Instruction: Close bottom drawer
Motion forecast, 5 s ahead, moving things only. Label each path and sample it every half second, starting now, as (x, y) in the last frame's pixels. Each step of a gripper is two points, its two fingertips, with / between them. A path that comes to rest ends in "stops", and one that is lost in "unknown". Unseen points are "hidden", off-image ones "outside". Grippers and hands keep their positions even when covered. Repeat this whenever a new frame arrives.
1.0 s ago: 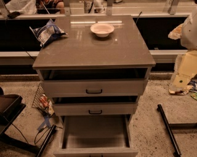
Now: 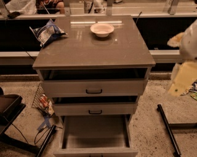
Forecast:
robot gripper with yellow fingers: (171, 98)/(164, 94) (159, 114)/(155, 107) (147, 130)/(146, 121) (139, 140)/(140, 129) (139, 139)/(140, 129) (132, 144)/(133, 136) (129, 149)/(130, 143) (128, 153)/(128, 147) (127, 156)/(127, 152) (126, 156)/(126, 154) (125, 156)/(125, 156)

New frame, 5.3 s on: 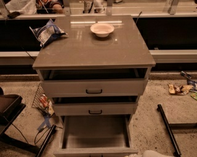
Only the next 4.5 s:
grey drawer with black handle: (96, 137) (96, 137) (96, 137) (96, 134) (96, 132) (96, 125) (96, 123) (96, 123) (95, 122) (96, 119)
robot gripper with yellow fingers: (125, 156)/(125, 156) (121, 156)/(121, 156) (112, 156)/(111, 155) (110, 155)/(110, 152) (106, 150)/(106, 147) (103, 143)/(104, 140) (102, 141)/(103, 138) (101, 140)/(102, 137) (100, 135)/(101, 132) (100, 131)/(101, 128)

